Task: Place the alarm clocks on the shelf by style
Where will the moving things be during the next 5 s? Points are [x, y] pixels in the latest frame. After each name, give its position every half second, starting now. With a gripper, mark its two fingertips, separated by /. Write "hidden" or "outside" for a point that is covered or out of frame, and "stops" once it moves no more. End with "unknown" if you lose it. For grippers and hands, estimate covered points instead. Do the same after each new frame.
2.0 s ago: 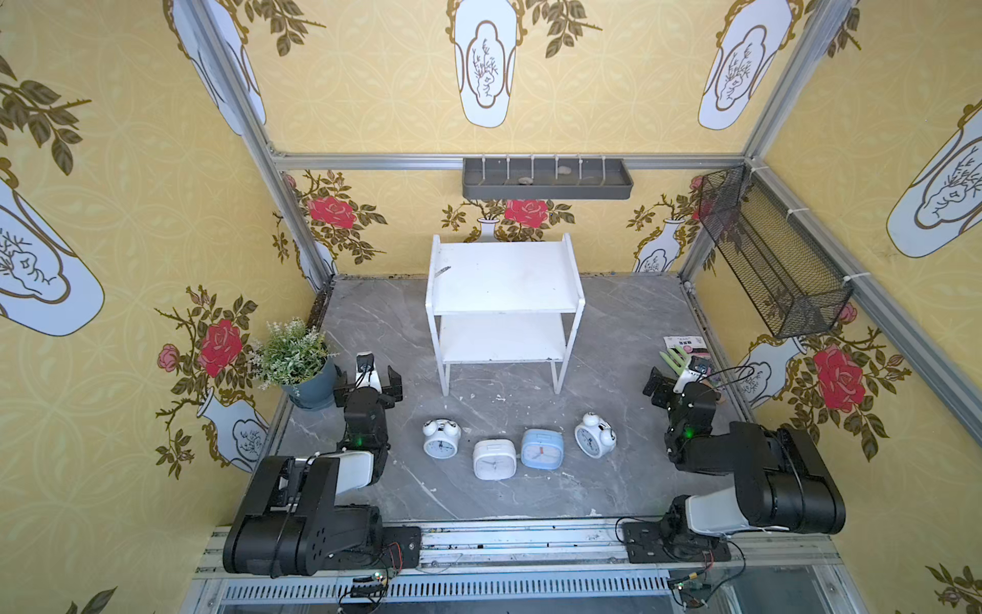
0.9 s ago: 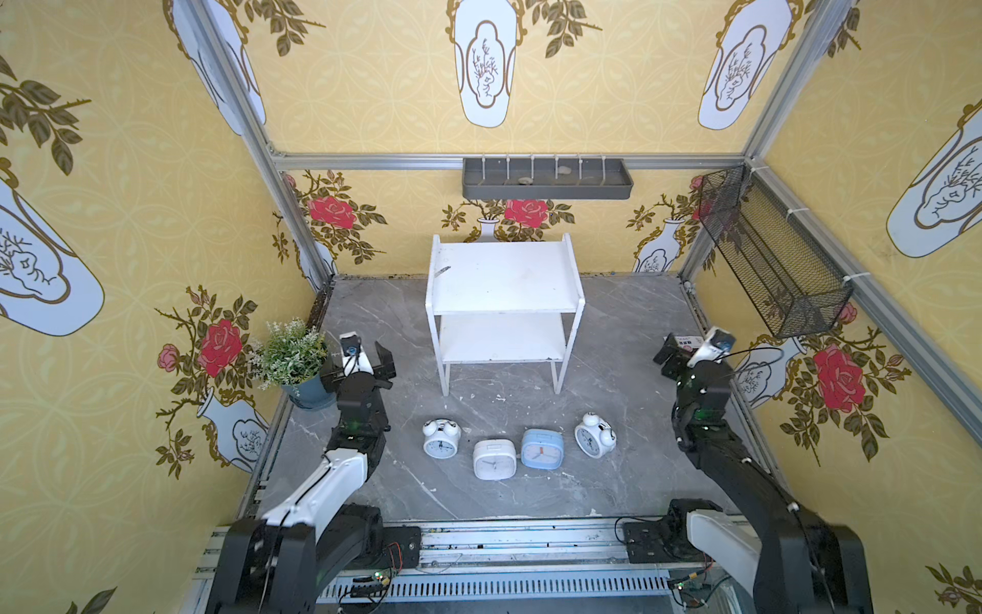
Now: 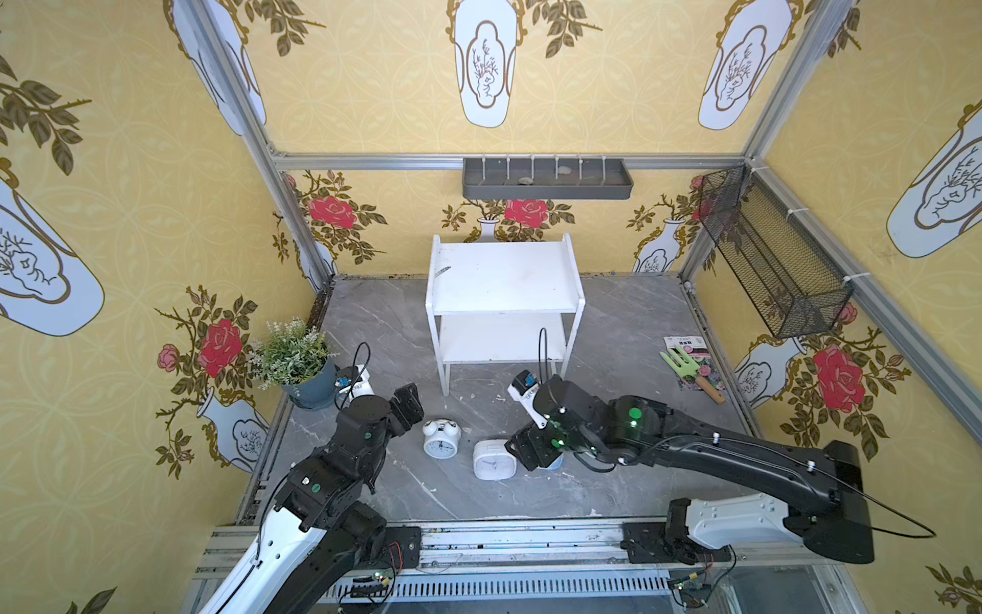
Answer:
white square alarm clock: [494, 459] [494, 459] [494, 459] [494, 459] [494, 462] [493, 463] [495, 450] [509, 428] [513, 418] stops
robot's left gripper: [378, 403]/[415, 386] [385, 414]/[420, 398] [390, 415]/[423, 399] [392, 413]/[425, 398] [394, 413]/[426, 399] [395, 413]/[427, 399] [420, 397]/[454, 400] [477, 400]/[488, 422] [493, 391]/[495, 412] [496, 395]/[496, 410] [496, 399]/[496, 409]
robot's right gripper: [508, 446]/[534, 424] [487, 462]/[507, 435] [486, 461]/[503, 434] [488, 462]/[501, 442] [489, 463]/[499, 446] [490, 462]/[497, 449] [495, 437]/[502, 424] [525, 412]/[528, 399] [524, 409]/[526, 397] stops

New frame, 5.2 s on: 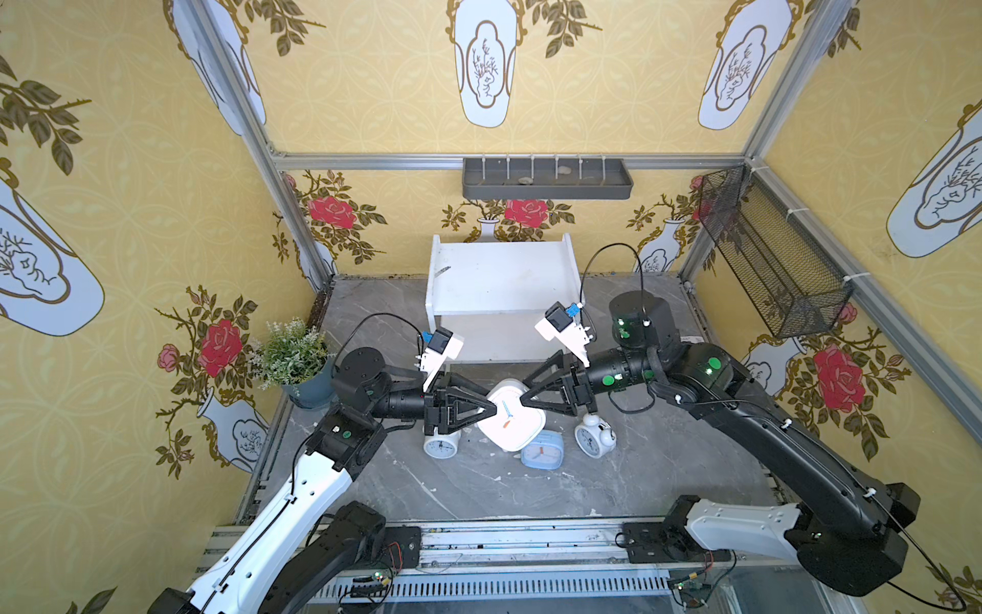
white square alarm clock: [511, 414] [513, 371] [505, 359] [503, 355] [502, 353] [502, 342] [490, 298] [475, 259] [464, 263] stops
robot's left gripper: [496, 399]/[495, 409] [494, 362]/[494, 370] [487, 350]/[484, 360] [485, 345]/[482, 354] [484, 345]/[481, 355] [468, 337]/[470, 355] [410, 368]/[432, 356] [407, 382]/[430, 368] stops
robot's right gripper: [522, 400]/[524, 384] [530, 390]/[540, 365] [526, 366]/[527, 344] [523, 367]/[523, 350] [521, 363]/[521, 352] [522, 354]/[523, 343] [495, 291]/[500, 280] [488, 267]/[493, 257] [477, 269]/[480, 259] stops

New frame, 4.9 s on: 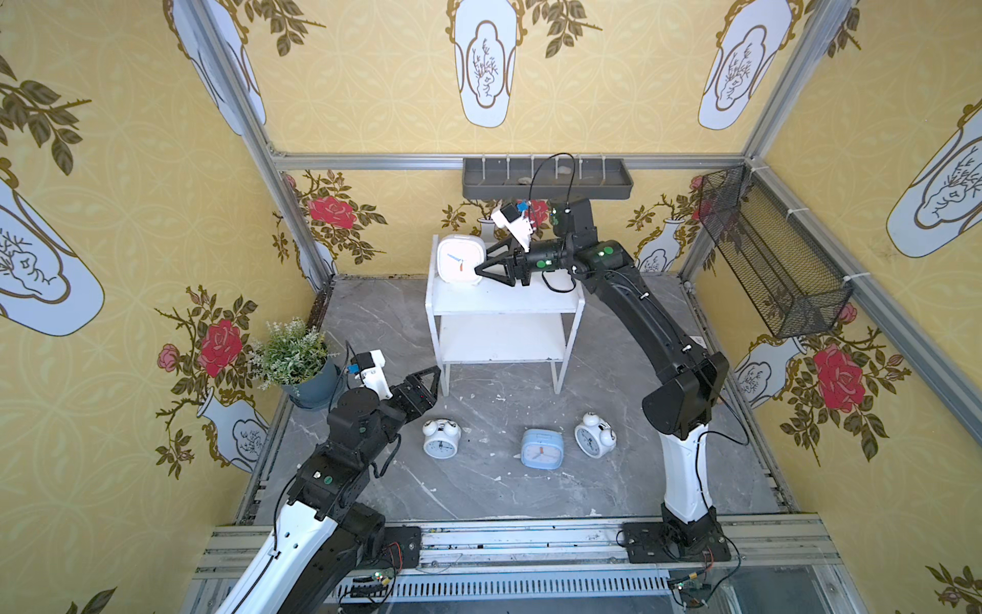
blue square alarm clock: [542, 450] [542, 450] [542, 450] [542, 450] [542, 450] [542, 450] [542, 450] [541, 450] [539, 453] [530, 455] [512, 453]
robot's left gripper: [416, 382]/[438, 369] [411, 383]/[433, 370] [409, 383]/[431, 370] [410, 384]/[431, 371] [408, 387]/[431, 374] [402, 385]/[430, 374] [415, 393]/[442, 385] [421, 395]/[446, 390] stops
robot's right gripper: [476, 270]/[480, 256] [475, 269]/[480, 257] [475, 271]/[480, 258] [477, 274]/[484, 256] [487, 289]/[500, 264] [512, 409]/[534, 381] [534, 442]/[567, 424] [528, 444]/[560, 428] [527, 454]/[553, 439] [531, 455]/[546, 446] [526, 442]/[536, 435]

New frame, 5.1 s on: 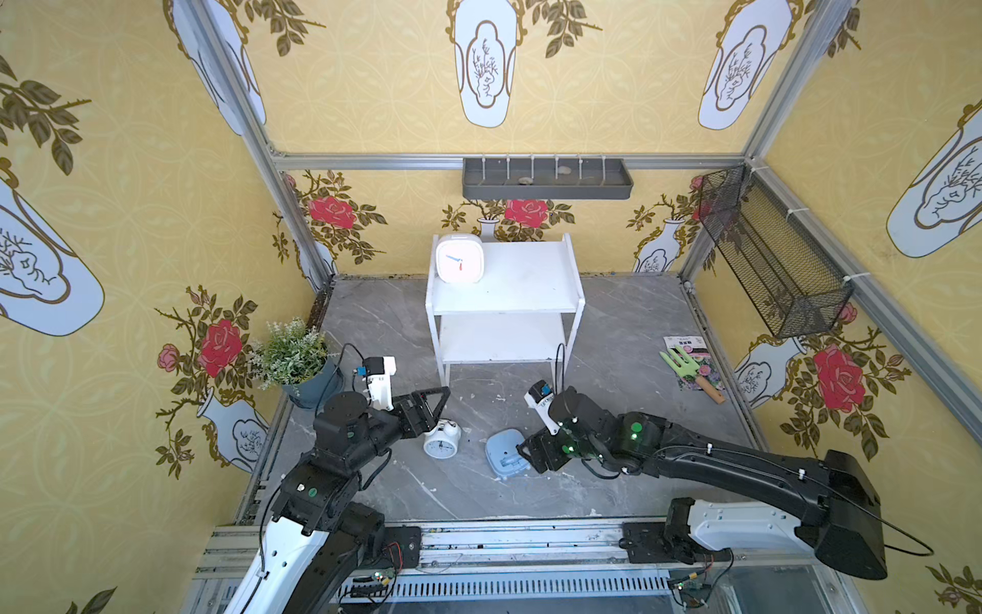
blue square alarm clock: [508, 453] [508, 452] [511, 444] [521, 444] [531, 450] [531, 450] [531, 450] [530, 448] [522, 430] [503, 394] [492, 386]
robot's left gripper: [424, 395]/[449, 391] [395, 419]/[422, 401] [395, 423]/[422, 405] [399, 421]/[426, 406] [401, 418]/[428, 404] [405, 414]/[432, 402] [410, 414]/[436, 405] [412, 414]/[438, 406] [421, 426]/[444, 418] [452, 424]/[468, 437] [459, 396]/[496, 415]
robot's right gripper: [518, 452]/[544, 433] [490, 445]/[526, 428] [491, 426]/[531, 422] [498, 430]/[537, 431] [529, 443]/[570, 451] [522, 424]/[558, 444] [518, 427]/[553, 447] [518, 430]/[551, 448] [507, 420]/[543, 428] [494, 381]/[522, 382] [483, 371]/[511, 375]

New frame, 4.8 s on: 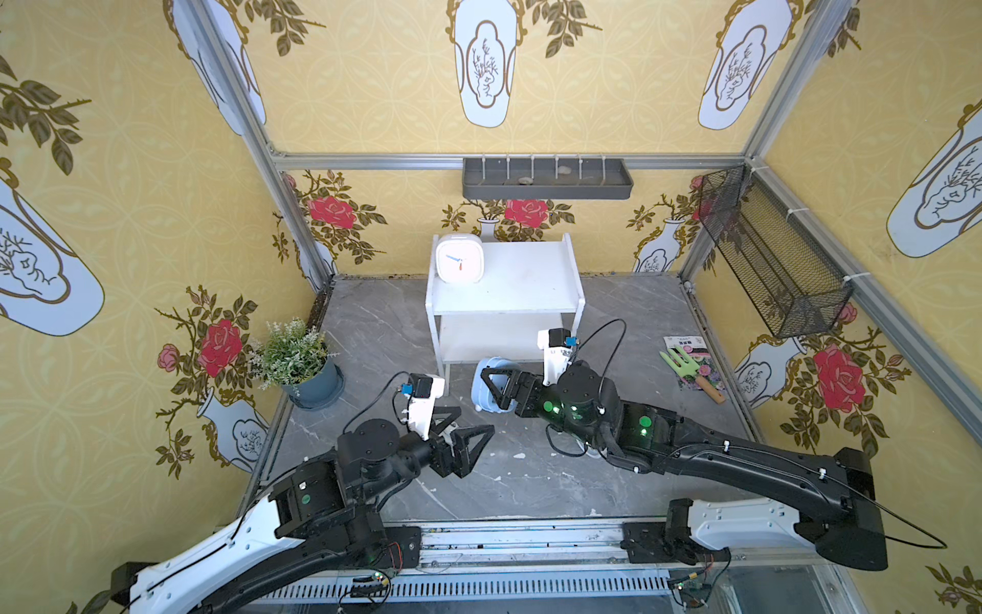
blue square alarm clock: [494, 385] [488, 387] [493, 387] [503, 389] [512, 390] [520, 391] [532, 388] [520, 370] [504, 368] stops
robot's left gripper: [461, 410]/[493, 429] [467, 390]/[494, 404] [478, 392]/[494, 402] [492, 394]/[510, 408] [497, 392]/[515, 406] [488, 387]/[526, 420] [395, 390]/[433, 400] [460, 371]/[470, 376] [485, 364]/[477, 385] [487, 364]/[483, 373] [487, 364]/[483, 372]
robot's right gripper: [486, 372]/[514, 375] [480, 375]/[507, 379] [487, 361]/[520, 373] [507, 364]/[543, 385] [512, 369]/[525, 379] [520, 374]/[533, 382] [533, 377]/[546, 375] [532, 356]/[539, 346] [523, 350]/[524, 340] [522, 347]/[522, 339] [521, 358]/[523, 344]

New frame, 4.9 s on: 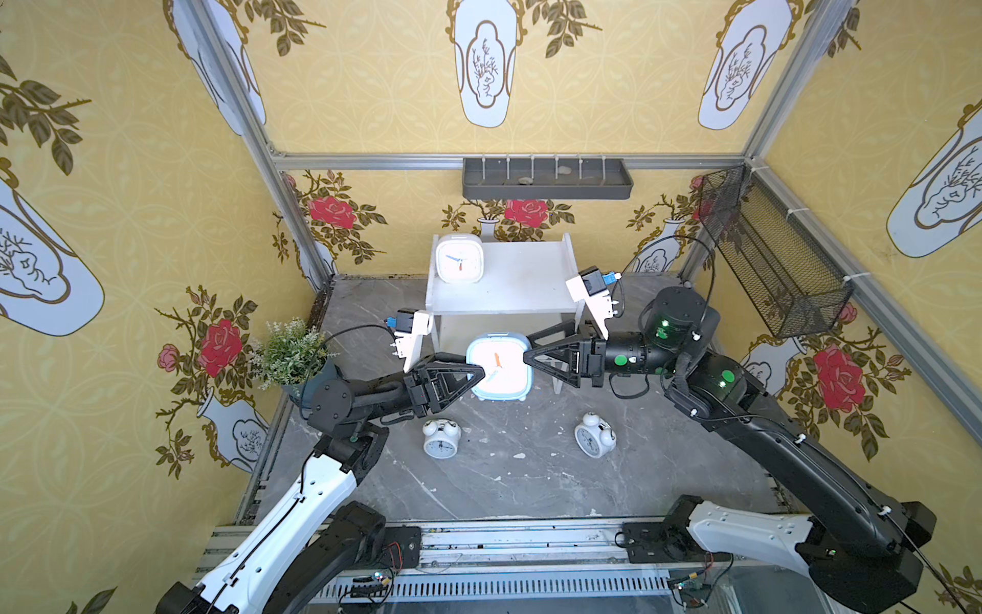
blue square alarm clock: [500, 367] [509, 346] [549, 277] [547, 254] [535, 256] stops
robot's left gripper: [487, 364]/[483, 372] [488, 359]/[482, 374] [445, 350]/[458, 357] [429, 365]/[447, 362] [430, 366]/[447, 362] [430, 365]/[447, 362] [431, 365]/[447, 363] [432, 366]/[448, 364] [433, 365]/[448, 364] [432, 368]/[448, 368] [394, 389]/[421, 373]
robot's right gripper: [524, 356]/[525, 342] [521, 360]/[521, 353] [580, 255]/[584, 252] [569, 247]/[570, 240] [551, 255]/[550, 248] [544, 258]/[543, 251] [544, 260]/[543, 253] [544, 262]/[544, 252] [546, 263]/[546, 250] [560, 264]/[569, 240] [522, 321]/[562, 298]

